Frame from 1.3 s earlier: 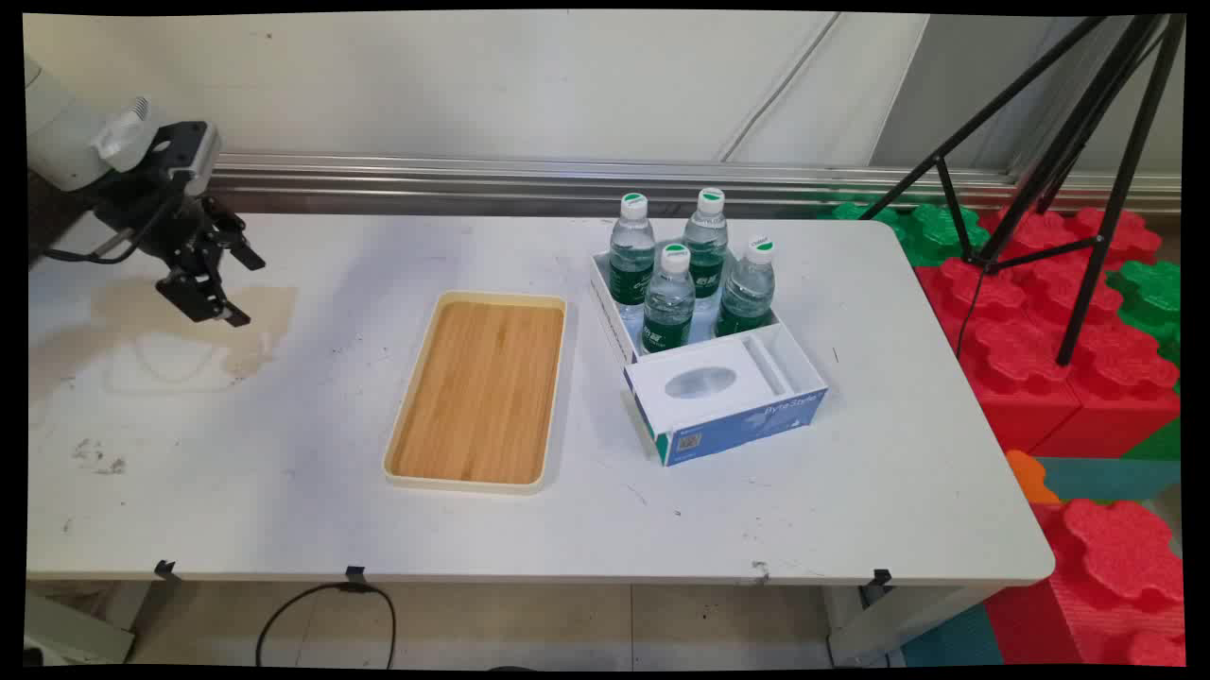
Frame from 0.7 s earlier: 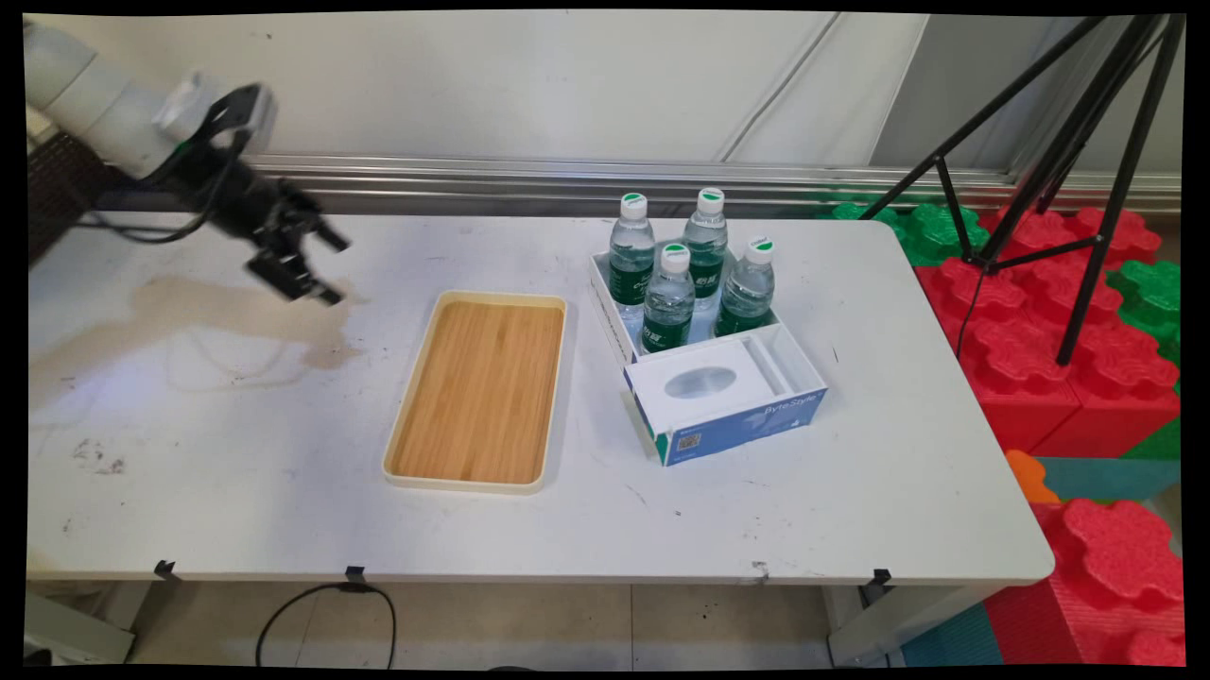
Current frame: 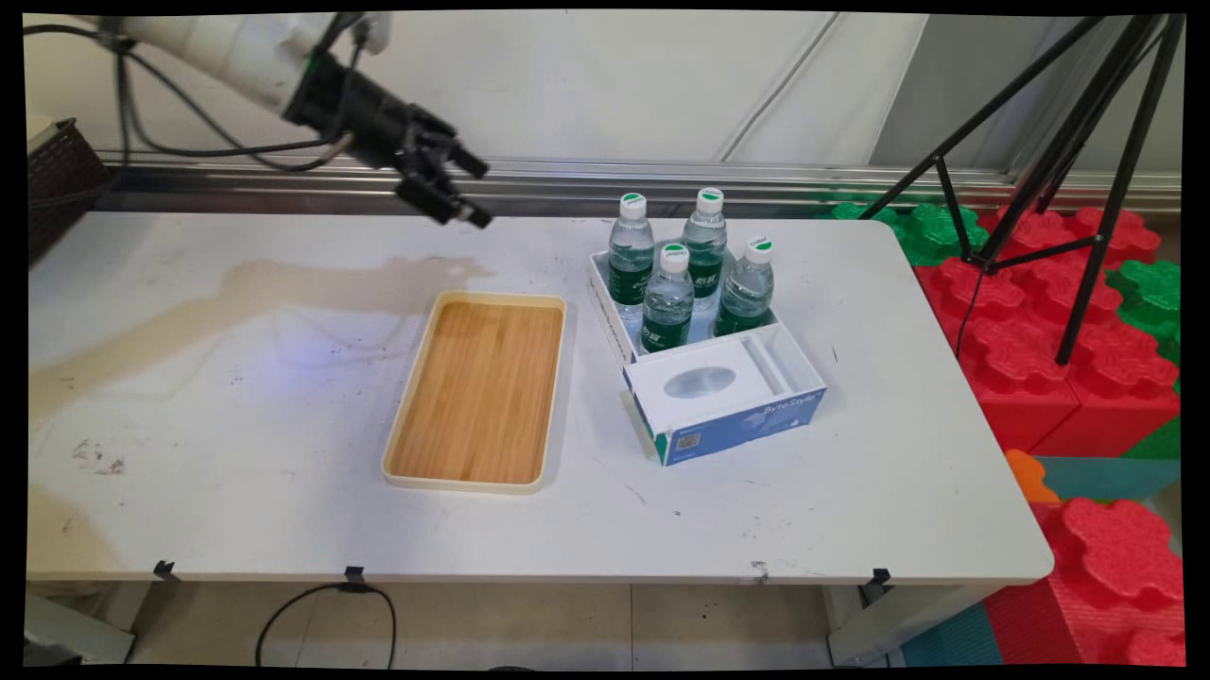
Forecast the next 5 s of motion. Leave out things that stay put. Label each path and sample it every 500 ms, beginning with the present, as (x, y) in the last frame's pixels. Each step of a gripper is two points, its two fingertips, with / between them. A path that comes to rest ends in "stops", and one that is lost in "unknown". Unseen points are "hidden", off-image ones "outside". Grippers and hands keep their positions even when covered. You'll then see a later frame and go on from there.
water bottle with green label: (630, 259) (630, 259) (630, 259) (630, 259) (630, 259) (628, 255) (623, 237) (617, 219) (563, 189) (496, 220) (455, 297)
black robot gripper: (486, 221)/(482, 172) (550, 225)/(542, 177) (592, 248)/(584, 202) (614, 256)/(606, 212) (632, 262)/(623, 218) (642, 260)/(632, 218) (636, 236)/(628, 200) (631, 213)/(623, 183) (576, 182)/(575, 153) (502, 213)/(504, 179) (456, 295)/(463, 256)

